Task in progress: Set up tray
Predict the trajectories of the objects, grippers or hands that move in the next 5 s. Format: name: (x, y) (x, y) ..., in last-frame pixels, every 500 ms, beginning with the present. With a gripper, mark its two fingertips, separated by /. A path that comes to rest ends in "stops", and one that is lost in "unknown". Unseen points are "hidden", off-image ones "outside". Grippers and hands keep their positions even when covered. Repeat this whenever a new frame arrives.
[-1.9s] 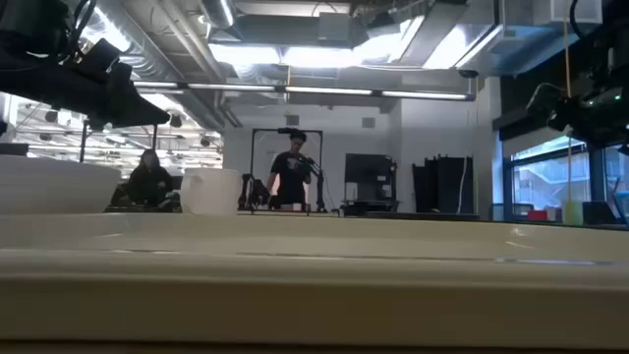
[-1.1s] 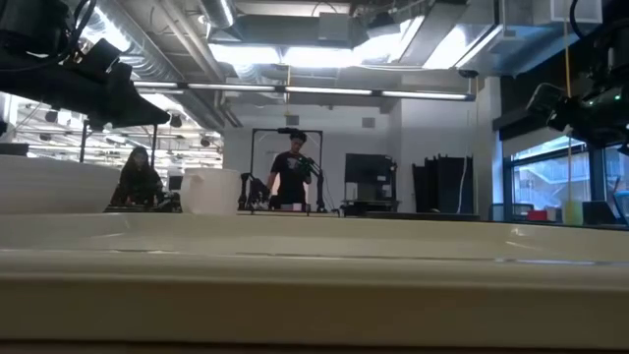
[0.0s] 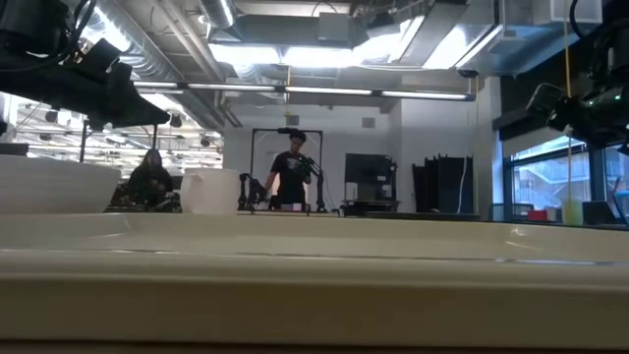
robot's left gripper: (167, 121)/(170, 120) (167, 121)/(170, 120) (167, 121)/(170, 120) (167, 121)/(170, 120) (167, 121)/(170, 120) (167, 121)/(170, 120) (167, 121)/(170, 119) (172, 91)/(175, 87) (176, 51)/(176, 38) (222, 64)/(226, 54) (221, 135)/(231, 133)
robot's right gripper: (556, 129)/(571, 135) (556, 129)/(571, 135) (556, 129)/(571, 135) (556, 129)/(571, 135) (556, 129)/(571, 135) (556, 129)/(571, 135) (556, 129)/(571, 135) (556, 129)/(571, 135) (556, 129)/(571, 135) (506, 104)/(514, 112) (482, 109)/(483, 117)

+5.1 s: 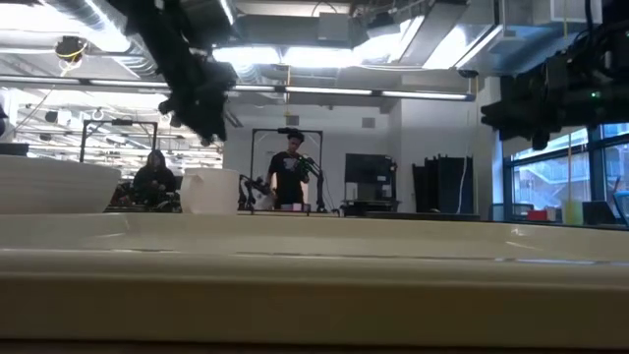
white mug: (210, 193) (210, 193) (210, 193) (218, 172) (223, 142) (204, 154) (185, 187) stops
robot's left gripper: (211, 146)/(222, 145) (205, 169)/(216, 166) (201, 183)/(209, 182) (206, 181)/(206, 181) (231, 123)/(231, 122) (207, 156)/(207, 156) (205, 175)/(205, 175) (203, 174)/(203, 174) (196, 180)/(195, 180) (201, 169)/(197, 169) (295, 107)/(295, 107)
robot's right gripper: (482, 111)/(482, 120) (481, 112)/(481, 121) (481, 112)/(481, 121) (481, 112)/(481, 121) (481, 113)/(482, 121) (481, 113)/(481, 121) (478, 124)/(479, 132) stops

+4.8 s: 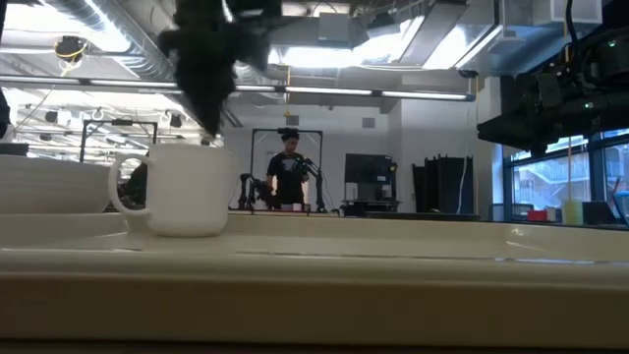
dark teal plate: (422, 217) (422, 217) (422, 217) (422, 217) (426, 217) (430, 216) (386, 217) (353, 216) (344, 216) stops
robot's left gripper: (222, 135)/(219, 133) (347, 98)/(346, 100) (401, 140)/(400, 144) (419, 199)/(418, 205) (403, 220)/(403, 227) (392, 224)/(391, 230) (344, 235)/(344, 239) (314, 227)/(314, 230) (326, 173)/(322, 173) (318, 202)/(311, 206) (328, 211)/(324, 217)

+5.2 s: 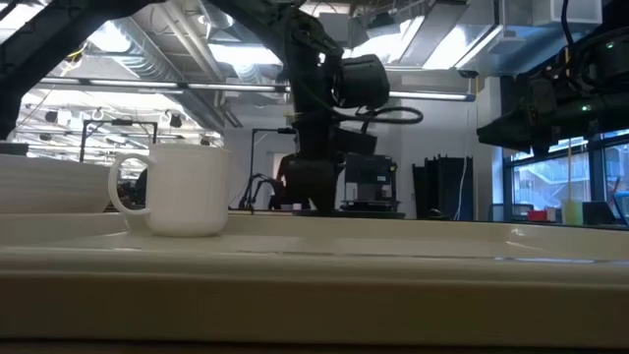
dark teal plate: (348, 216) (347, 217) (341, 152) (371, 108) (306, 143) (223, 158) (188, 166) (171, 206) (162, 222) stops
robot's left gripper: (330, 213)/(327, 219) (327, 223)/(327, 223) (329, 149)/(329, 149) (327, 98)/(327, 98) (230, 143)/(229, 144) (105, 163)/(104, 163) outside outside (23, 176)/outside (72, 35)/(53, 29) (54, 26)/(39, 18)
robot's right gripper: (477, 133)/(479, 140) (477, 135)/(479, 141) (477, 135)/(479, 141) (477, 135)/(479, 141) (476, 143)/(478, 149) (482, 163)/(488, 168) stops

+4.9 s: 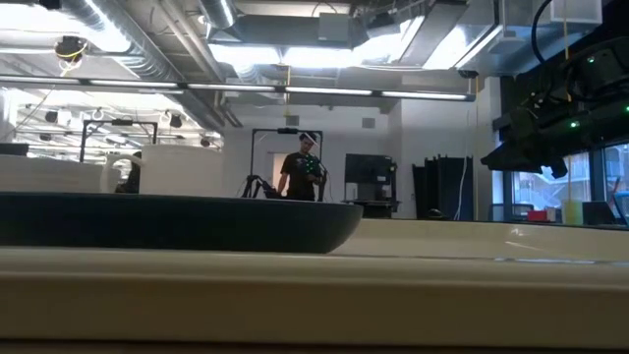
white ribbed bowl: (44, 189) (44, 189) (44, 189) (44, 190) (35, 160) (79, 125) (162, 100) (207, 93) (196, 114) (186, 135) (182, 146)
robot's left gripper: (48, 12)/(36, 3) (20, 82)/(17, 86) (8, 141)/(5, 151) (7, 185)/outside outside (65, 47)/(65, 47) (178, 27)/(177, 27) (144, 74)/(143, 74) (85, 95)/(84, 95) (93, 125)/(91, 125) (95, 134)/(91, 133)
robot's right gripper: (482, 163)/(488, 169) (482, 164)/(488, 168) (482, 163)/(488, 168) (482, 163)/(488, 169) (482, 163)/(488, 168) (482, 163)/(488, 168) (482, 163)/(488, 168) (482, 163)/(488, 169) (482, 164)/(488, 170) (483, 176)/(489, 181) (483, 177)/(489, 182)

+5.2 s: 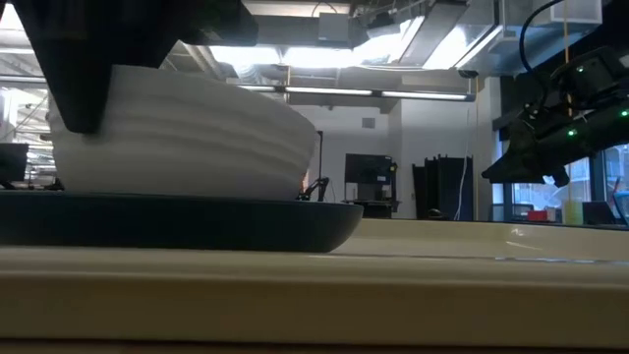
robot's left gripper: (103, 136)/(83, 132) (112, 133)/(75, 125) outside outside outside outside outside outside outside stops
robot's right gripper: (483, 177)/(489, 182) (483, 177)/(489, 182) (483, 177)/(489, 182) (474, 161)/(477, 169) (472, 120)/(471, 130) (470, 48)/(470, 60) (516, 113)/(517, 124) outside outside outside outside

